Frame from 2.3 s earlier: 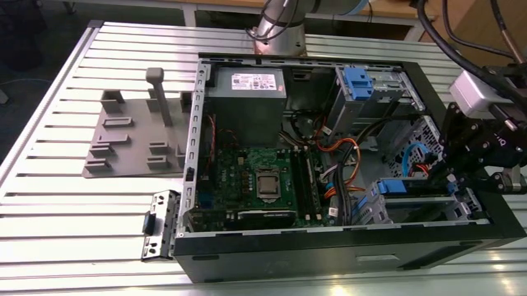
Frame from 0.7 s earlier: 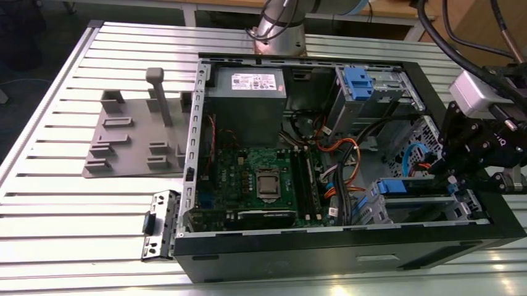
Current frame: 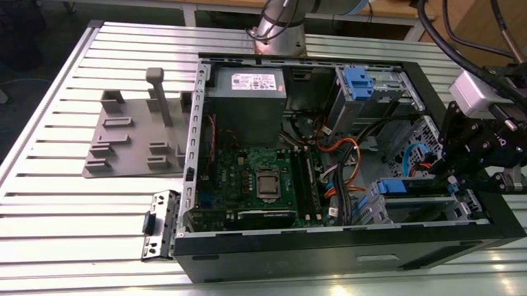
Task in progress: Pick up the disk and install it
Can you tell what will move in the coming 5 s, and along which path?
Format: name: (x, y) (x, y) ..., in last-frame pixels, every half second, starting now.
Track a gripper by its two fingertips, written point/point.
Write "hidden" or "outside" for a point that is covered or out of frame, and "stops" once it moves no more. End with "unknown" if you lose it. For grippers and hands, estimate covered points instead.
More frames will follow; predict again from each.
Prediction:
gripper: (441, 173)/(446, 184) (442, 173)/(447, 183) (442, 173)/(447, 183) (443, 176)/(445, 180) (443, 176)/(445, 180) (443, 176)/(445, 180) (440, 176)/(442, 180) (438, 176)/(440, 181) (436, 177)/(438, 181) (435, 177)/(437, 181) (432, 178)/(433, 183)

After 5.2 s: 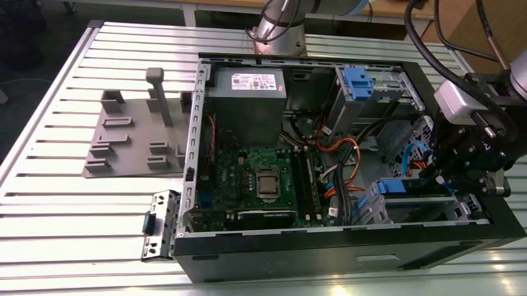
gripper: (431, 179)/(433, 183) (431, 179)/(433, 183) (431, 178)/(433, 184) (430, 176)/(434, 186) (433, 173)/(437, 182) (434, 174)/(436, 179) (440, 176)/(440, 176) (451, 173)/(451, 173) (459, 166)/(459, 166) stops

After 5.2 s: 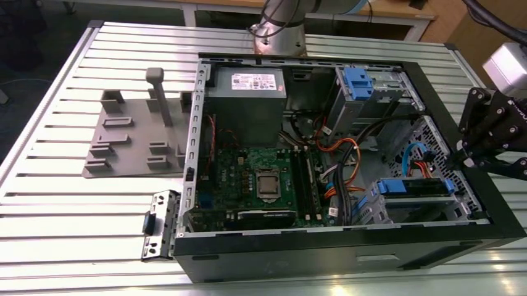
gripper: (459, 166)/(459, 166) (456, 160)/(462, 172) (455, 157)/(463, 174) (449, 151)/(457, 168) (440, 148)/(448, 164) (434, 149)/(441, 165) (431, 151)/(439, 168) (431, 151)/(439, 168) (434, 158)/(436, 162) stops

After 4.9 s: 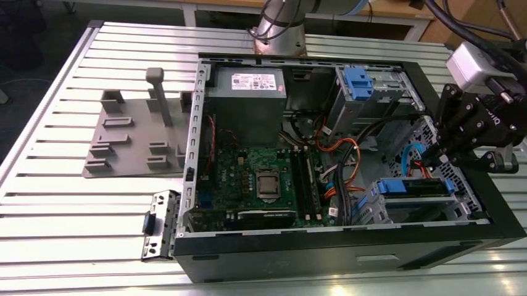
gripper: (434, 159)/(436, 163) (435, 166)/(437, 170) (435, 171)/(436, 175) (433, 172)/(434, 176) (431, 174)/(433, 178) (430, 175)/(431, 179) stops

